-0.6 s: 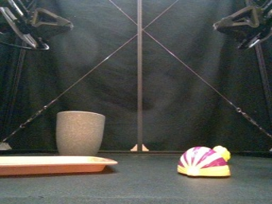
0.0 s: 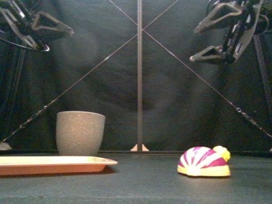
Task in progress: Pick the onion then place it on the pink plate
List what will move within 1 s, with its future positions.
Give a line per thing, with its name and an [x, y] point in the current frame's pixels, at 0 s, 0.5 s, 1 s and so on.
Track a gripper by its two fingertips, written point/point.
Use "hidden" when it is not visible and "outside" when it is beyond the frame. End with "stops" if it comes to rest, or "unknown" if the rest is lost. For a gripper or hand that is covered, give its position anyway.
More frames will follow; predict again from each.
left gripper: [73, 32]/[72, 34] [74, 41]/[73, 43] [73, 51]/[71, 53]
right gripper: [195, 31]/[191, 59] [208, 57]/[210, 98] [199, 106]/[203, 145]

